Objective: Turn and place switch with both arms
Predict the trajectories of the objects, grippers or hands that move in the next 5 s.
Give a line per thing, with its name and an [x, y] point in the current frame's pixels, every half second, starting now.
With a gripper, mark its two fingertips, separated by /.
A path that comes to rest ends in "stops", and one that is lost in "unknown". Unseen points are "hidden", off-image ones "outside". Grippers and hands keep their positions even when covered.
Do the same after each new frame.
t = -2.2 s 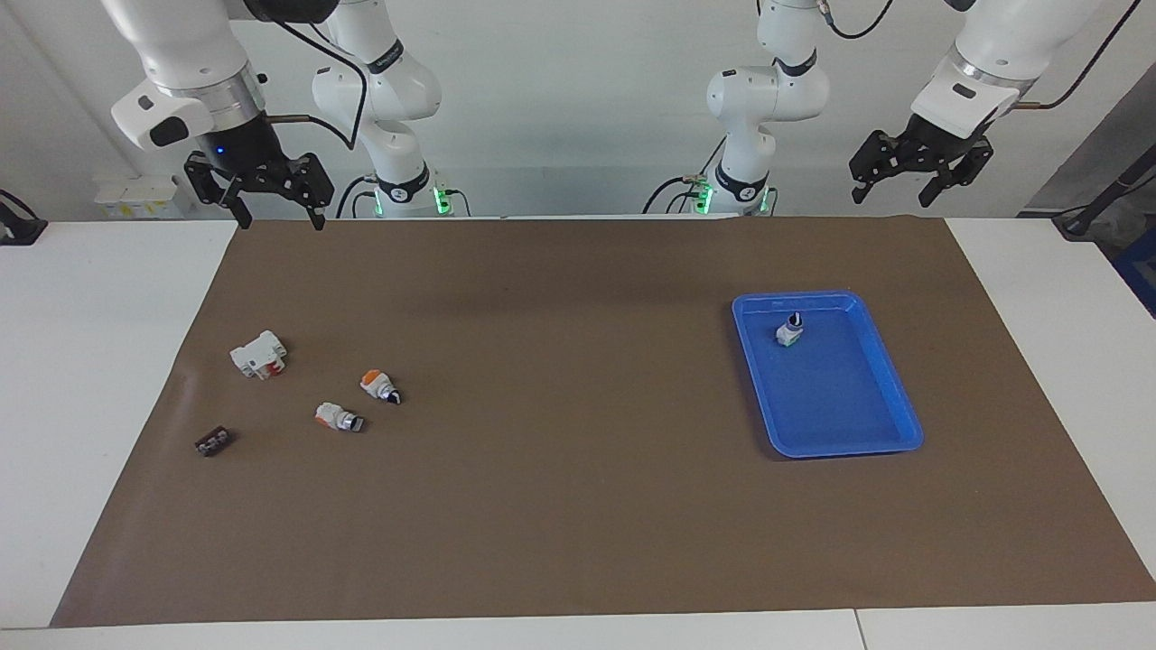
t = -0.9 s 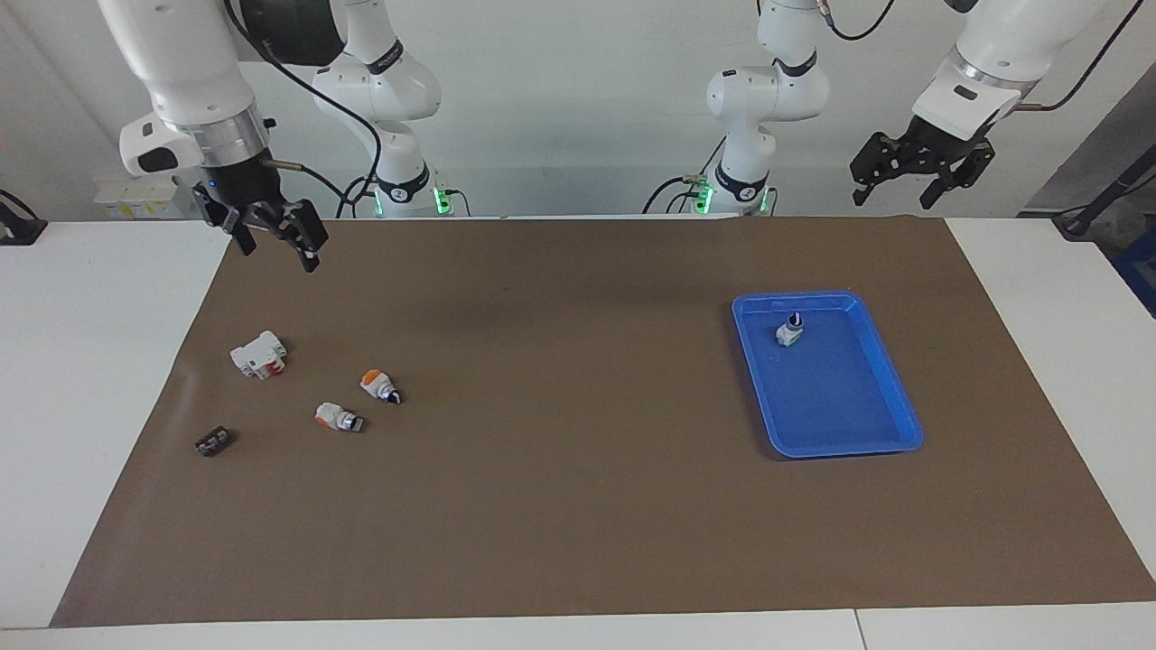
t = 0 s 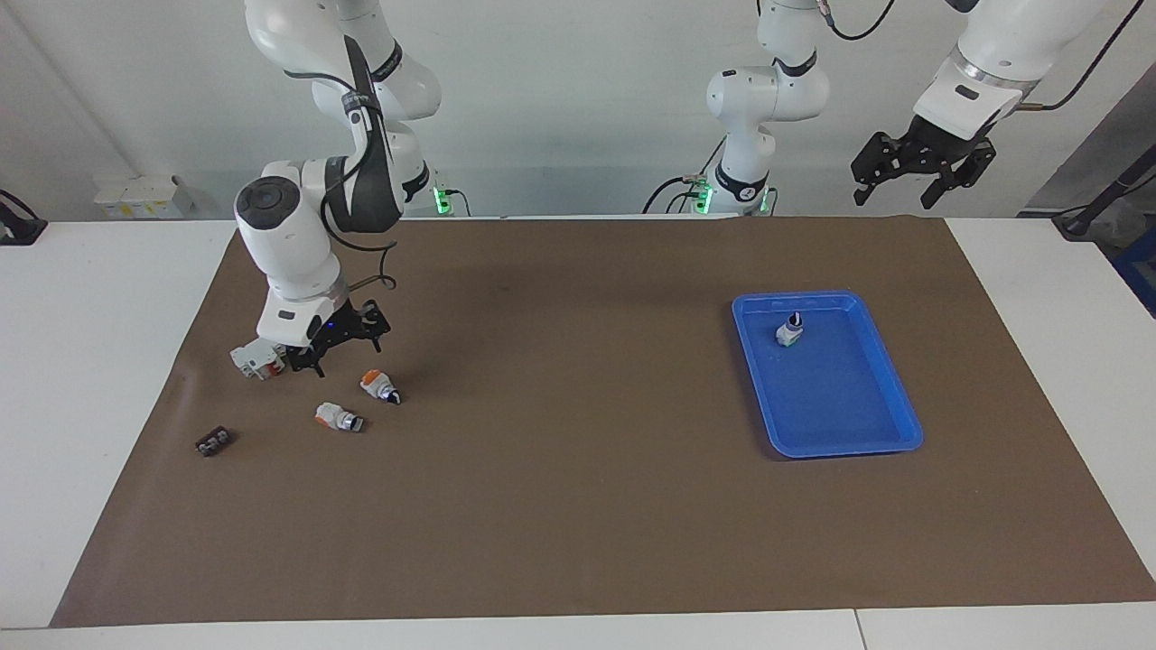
white and orange rotary switch: [379, 386] [379, 386] [379, 386] [381, 383] [404, 366] [481, 332] [564, 288] [616, 247] [642, 201] [649, 175] [652, 177]
robot's left gripper: [862, 200]/[926, 202] [862, 200]/[926, 202] [862, 200]/[926, 202] [862, 200]/[926, 202] [862, 200]/[926, 202] [862, 200]/[926, 202] [857, 207]/[919, 207] [797, 204]/[845, 205] [736, 197]/[758, 193] [712, 179]/[722, 167] [700, 187]/[706, 172]
robot's right gripper: [323, 373]/[375, 350] [353, 381]/[392, 350] [364, 390]/[391, 366] [366, 390]/[383, 375] [380, 377]/[393, 359] [477, 342]/[484, 322] [557, 301]/[561, 281] [615, 260]/[618, 240] [630, 199]/[632, 179] stops

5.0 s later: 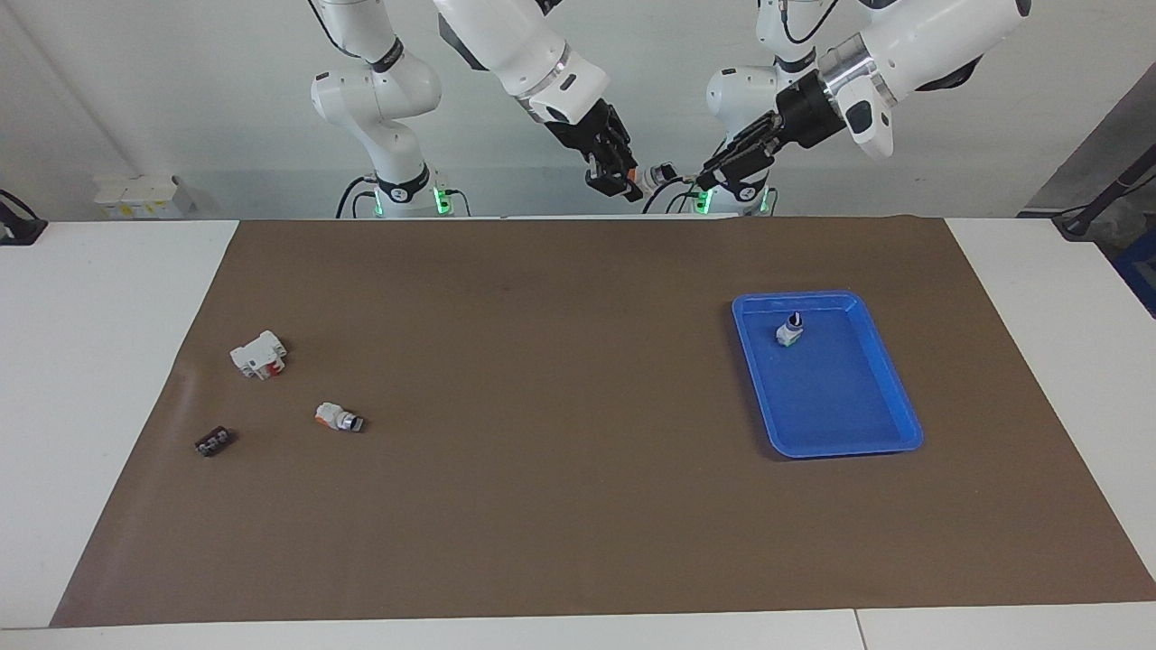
robot's left gripper: [701, 185]/[707, 171] [680, 182]/[686, 166] [676, 177]/[681, 163] [677, 173]/[681, 162] [680, 174]/[682, 166] [679, 176]/[681, 169] [680, 173]/[681, 170] [678, 172]/[681, 171] [678, 167]/[682, 169] [683, 158]/[687, 162] [685, 154]/[689, 158]

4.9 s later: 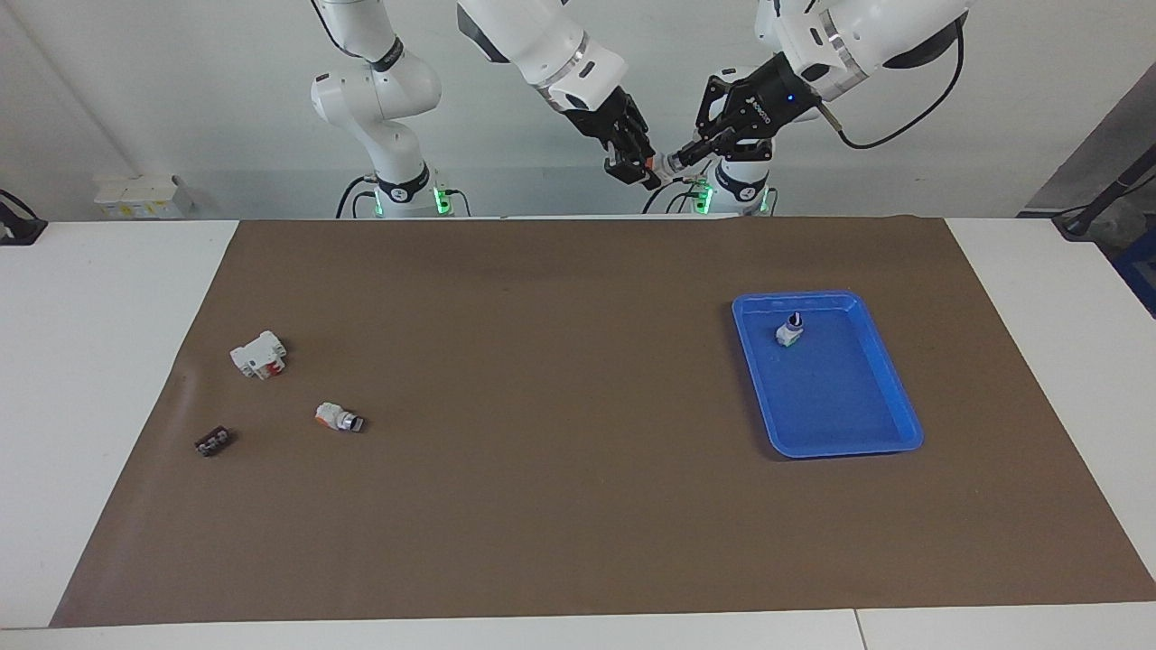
white and orange rotary switch: [667, 164] [667, 163] [665, 162] [669, 161] [692, 181] [738, 246] [767, 287] [793, 335] [784, 335] [780, 339] [775, 344]
robot's left gripper: [684, 155]/[688, 159] [685, 151]/[689, 156] [685, 151]/[689, 156] [684, 142]/[689, 147] [718, 169]/[722, 173] [755, 233]/[761, 236] [777, 282]/[783, 284] [799, 329]/[804, 331] [794, 327]/[799, 329] [786, 322]/[791, 324] [780, 329]/[788, 333]
robot's right gripper: [656, 185]/[657, 166] [656, 183]/[657, 164] [656, 183]/[658, 164] [643, 198]/[651, 153] [611, 222]/[627, 175] [517, 273]/[549, 225] [445, 308]/[499, 270] [346, 300]/[415, 282] [253, 241]/[324, 234] [251, 219]/[318, 220] [232, 224]/[299, 228]

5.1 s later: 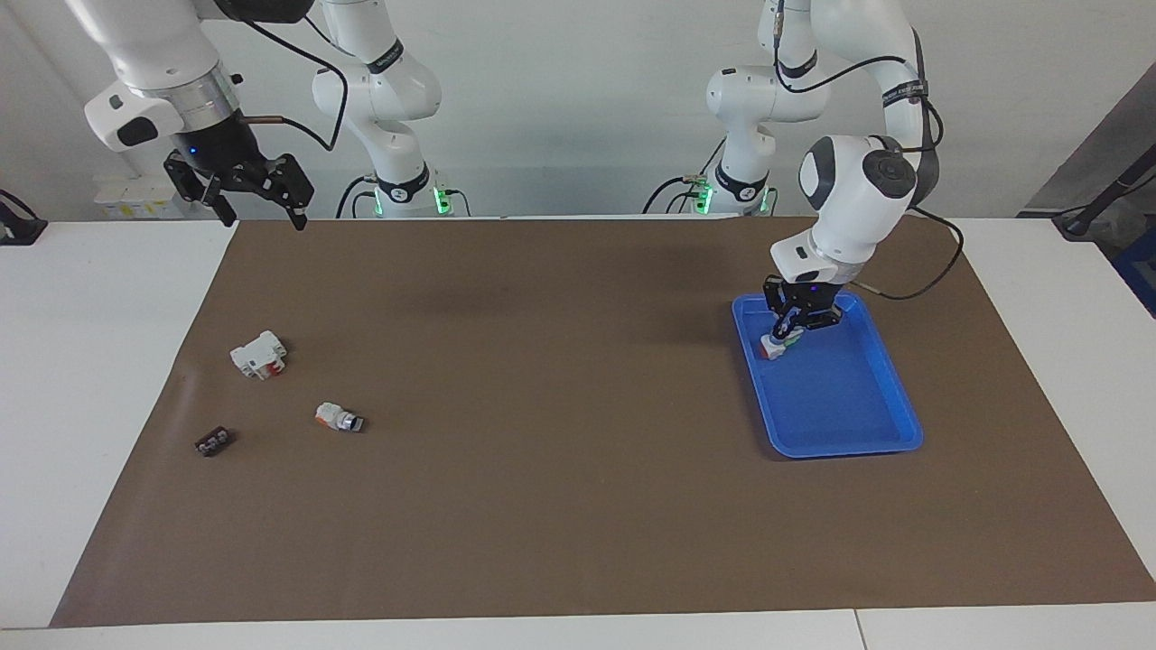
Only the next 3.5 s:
robot's left gripper: [774, 324]/[789, 331] [772, 295]/[822, 316] [796, 280]/[852, 292] [852, 246]/[917, 256] [866, 203]/[932, 208] [874, 195]/[940, 199] stops

